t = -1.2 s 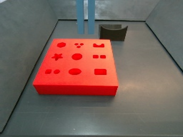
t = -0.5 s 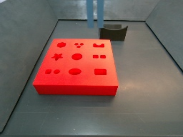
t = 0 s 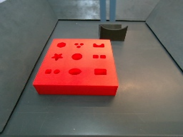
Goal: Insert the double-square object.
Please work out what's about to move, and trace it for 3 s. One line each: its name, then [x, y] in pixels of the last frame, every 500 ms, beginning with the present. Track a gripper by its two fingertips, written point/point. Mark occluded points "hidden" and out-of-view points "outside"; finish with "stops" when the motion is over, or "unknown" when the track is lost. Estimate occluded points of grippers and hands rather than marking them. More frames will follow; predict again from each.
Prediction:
blue double-square peg: [108, 2] [105, 13] [103, 24] [100, 31] [100, 33] [101, 39] [101, 48]
gripper: outside outside [110, 17]/[96, 18] [106, 24]/[92, 25] [106, 25]/[93, 25] [106, 29]/[93, 29] [107, 42]/[95, 41]

